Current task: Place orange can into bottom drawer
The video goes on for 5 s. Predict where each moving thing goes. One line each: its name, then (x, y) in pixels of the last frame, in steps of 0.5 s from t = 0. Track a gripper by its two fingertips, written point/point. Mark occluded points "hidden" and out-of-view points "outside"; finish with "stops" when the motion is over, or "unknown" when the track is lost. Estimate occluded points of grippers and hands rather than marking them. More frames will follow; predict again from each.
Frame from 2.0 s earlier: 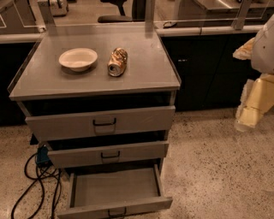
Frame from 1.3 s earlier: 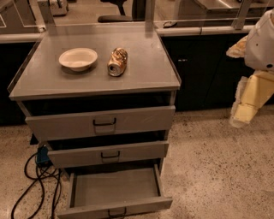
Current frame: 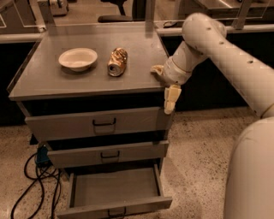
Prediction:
robot gripper: (168, 112)/(151, 70) (170, 113)/(152, 70) (168, 108)/(150, 70) (164, 102)/(146, 67) (160, 97)/(144, 57) (151, 83)/(132, 40) (135, 73)/(114, 30) (134, 67)/(117, 22) (129, 67)/(124, 21) (128, 71)/(122, 27) (128, 74)/(122, 32)

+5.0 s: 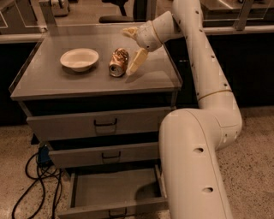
robot gripper: (128, 74)/(122, 32) (125, 73)/(119, 31) (120, 69)/(117, 27) (119, 70)/(117, 29) (119, 69)/(120, 30) (119, 71)/(120, 33) (119, 77)/(120, 42) (118, 75)/(119, 43) (116, 74)/(118, 46) (116, 73)/(118, 47) (118, 75)/(119, 47)

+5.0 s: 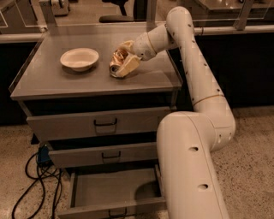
orange can: (119, 63) (130, 58) (141, 54) (143, 53) (151, 52) (158, 69) (164, 117) (165, 121) (164, 131) (158, 154) (156, 166)
robot gripper: (118, 75)/(119, 47) (129, 72)/(130, 42) (140, 69)/(140, 36) (142, 68)/(142, 34) (148, 71)/(151, 29) (153, 90)/(159, 44) (160, 136)/(163, 97) (160, 140)/(163, 100) (160, 150)/(161, 111) (156, 172)/(155, 134) (155, 183)/(152, 147)

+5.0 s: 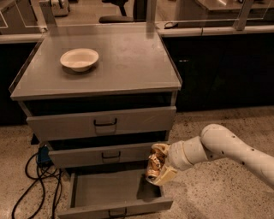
orange can: (156, 166) (153, 168) (151, 169) (150, 169) (149, 169) (150, 177) (150, 185) (147, 185) (144, 184) stops
robot gripper: (155, 183)/(152, 147) (151, 184)/(150, 149) (149, 184)/(149, 151) (148, 183)/(149, 152) (147, 183)/(148, 153) (149, 191)/(149, 161) (149, 198)/(149, 170) (146, 198)/(146, 171) (143, 198)/(143, 172) (143, 196)/(144, 170) (141, 196)/(143, 171)

